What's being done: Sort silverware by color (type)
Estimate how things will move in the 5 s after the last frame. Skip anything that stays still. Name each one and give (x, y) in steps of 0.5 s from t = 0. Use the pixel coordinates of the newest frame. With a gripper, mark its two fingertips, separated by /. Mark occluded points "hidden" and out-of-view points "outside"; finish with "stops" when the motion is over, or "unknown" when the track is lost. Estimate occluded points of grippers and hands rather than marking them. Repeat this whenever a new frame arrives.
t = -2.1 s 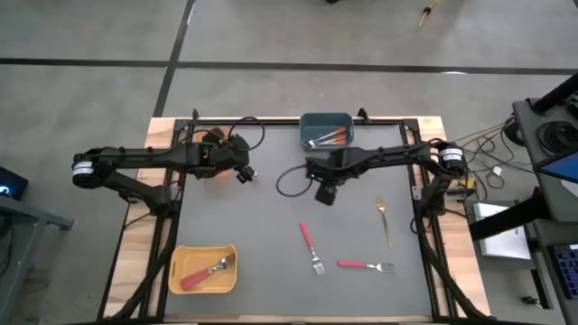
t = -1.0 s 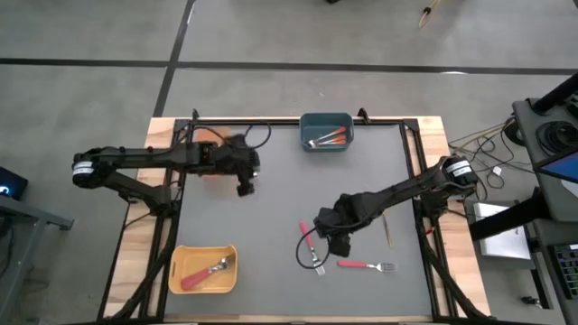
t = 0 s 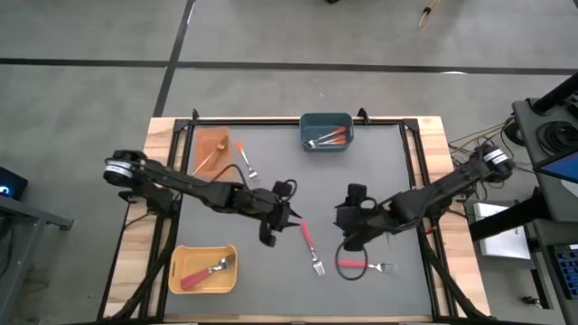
pink-handled fork: (312, 247) (312, 247) (312, 247) (311, 247) (311, 245) (295, 235) (254, 243) (234, 247) (226, 253) (218, 260) (205, 268)
robot's left gripper: (301, 218)/(299, 223) (317, 229)/(313, 236) (315, 240)/(308, 249) (315, 241)/(309, 248) (312, 243)/(311, 244) (296, 233)/(295, 235) (252, 241)/(252, 244) (228, 246)/(228, 248) (226, 250)/(227, 252) (208, 258)/(209, 260) (201, 267)/(202, 269)
robot's right gripper: (334, 223)/(335, 209) (339, 218)/(340, 205) (339, 221)/(340, 208) (338, 222)/(339, 208) (337, 220)/(338, 206) (332, 200)/(335, 187) (321, 175)/(326, 162) (322, 165)/(327, 153) stops

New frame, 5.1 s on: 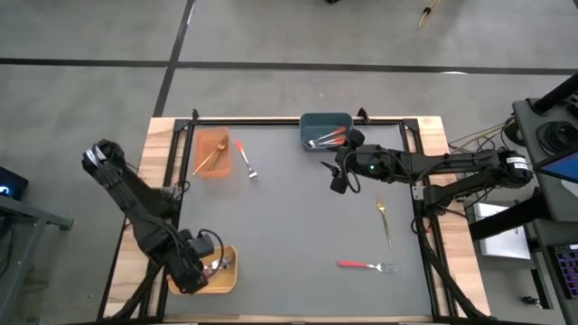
robot's left gripper: (200, 268)/(201, 270) (201, 268)/(202, 270) (202, 268)/(203, 270) (202, 267)/(203, 270) (202, 267)/(203, 270) (202, 267)/(203, 270) (202, 266)/(203, 269) (200, 264)/(203, 271) (203, 257)/(206, 268) (238, 229)/(240, 238) (254, 230)/(254, 235)

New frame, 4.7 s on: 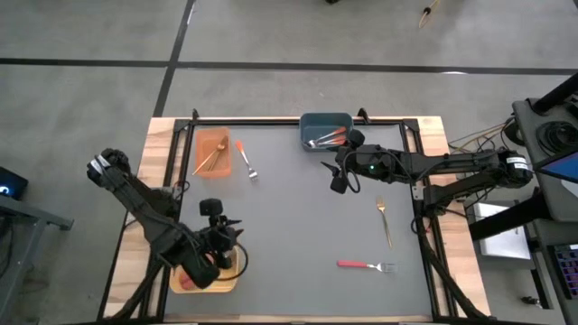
robot's left gripper: (241, 221)/(242, 228) (255, 227)/(254, 230) (243, 207)/(244, 209) (241, 198)/(240, 201) (240, 195)/(240, 198) (240, 190)/(241, 193) (240, 183)/(240, 185) (237, 178)/(238, 180) (236, 175)/(236, 177) stops
robot's right gripper: (321, 162)/(326, 150) (321, 162)/(326, 150) (321, 161)/(326, 150) (319, 160)/(325, 150) (317, 173)/(322, 163) (315, 182)/(319, 172) (309, 189)/(314, 180) (319, 195)/(326, 187) (345, 209)/(354, 201) (374, 226)/(384, 220) (382, 223)/(390, 218)

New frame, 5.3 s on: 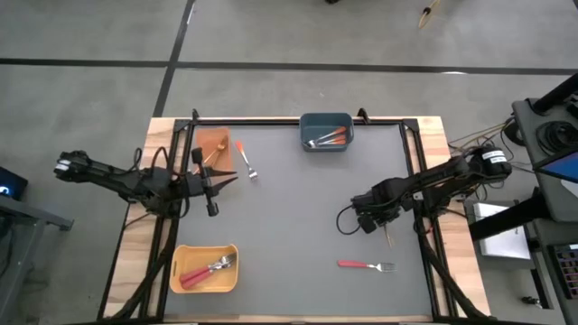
gold fork: (383, 218) hidden (319, 170) (301, 168) (295, 161) (295, 162) (294, 167) (294, 165) (293, 165) (296, 170) (291, 182)
robot's left gripper: (238, 173)/(238, 176) (243, 177)/(243, 180) (249, 180)/(249, 182) (260, 176)/(260, 179) (258, 170)/(260, 174) (265, 174)/(268, 182) (277, 177)/(280, 185) (285, 174)/(289, 183) (288, 171)/(290, 174) (291, 175)/(291, 175) (286, 189)/(286, 189)
robot's right gripper: (383, 221)/(385, 220) (369, 209)/(369, 209) (326, 177)/(327, 177) (297, 168)/(297, 168) (295, 161)/(295, 161) (290, 169)/(290, 168) (290, 169)/(290, 168) (290, 168)/(290, 167) (290, 168)/(290, 167) (289, 171)/(289, 168) (292, 183)/(293, 172)

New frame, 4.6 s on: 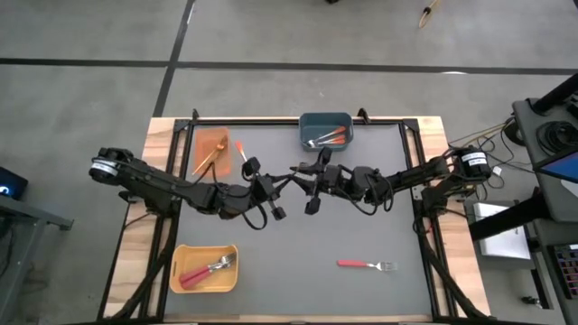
gold fork: (296, 171) (290, 188) (286, 211) (291, 208) (295, 206) (296, 205) (301, 198) (302, 173) (296, 160) stops
robot's left gripper: (291, 176)/(292, 176) (284, 197)/(284, 197) (280, 218)/(280, 219) (286, 214)/(286, 214) (289, 213)/(289, 213) (289, 212)/(289, 213) (290, 203)/(290, 206) (283, 172)/(288, 184) (285, 162)/(292, 172) (291, 156)/(298, 165) (293, 156)/(295, 159)
robot's right gripper: (288, 173)/(290, 168) (294, 189)/(294, 178) (298, 203)/(295, 190) (300, 212)/(297, 200) (296, 212)/(293, 203) (295, 205)/(294, 205) (297, 197)/(297, 197) (299, 166)/(299, 166) (298, 149)/(298, 149) stops

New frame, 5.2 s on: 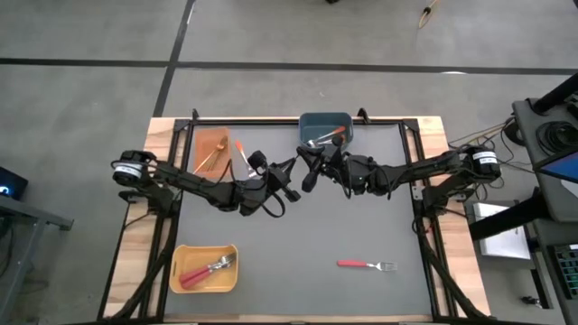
gold fork: (295, 160) (295, 159) (271, 151) (246, 144) (221, 136) (216, 142) (211, 148) (208, 150) stops
robot's left gripper: (294, 157)/(294, 158) (293, 157)/(293, 157) (286, 156)/(286, 156) (251, 142)/(251, 142) (218, 136)/(218, 136) (206, 148)/(206, 148) (205, 155)/(205, 155) (207, 161)/(207, 161) (209, 156)/(209, 156) (208, 151)/(208, 151) (212, 146)/(212, 146)
robot's right gripper: (297, 149)/(297, 148) (297, 150)/(298, 148) (297, 153)/(304, 144) (305, 154)/(312, 144) stops

